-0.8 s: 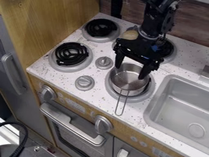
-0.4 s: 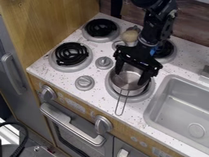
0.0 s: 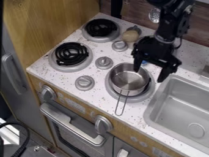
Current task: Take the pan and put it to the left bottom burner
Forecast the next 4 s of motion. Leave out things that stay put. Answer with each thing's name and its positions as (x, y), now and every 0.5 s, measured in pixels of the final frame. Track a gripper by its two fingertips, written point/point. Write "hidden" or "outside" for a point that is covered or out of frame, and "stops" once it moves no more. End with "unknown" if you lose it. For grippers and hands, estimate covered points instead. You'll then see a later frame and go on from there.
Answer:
small silver pan: (129, 80) (129, 80) (129, 80) (128, 79) (115, 69) (90, 55) (75, 54) (70, 50) (70, 48)
black robot gripper: (136, 72)/(159, 82) (139, 76)/(161, 85) (139, 79)/(156, 87) (139, 82)/(149, 87) (130, 76)/(134, 78) (104, 62)/(108, 64) (88, 58)/(92, 60) (82, 55)/(87, 56) (79, 54)/(89, 58)

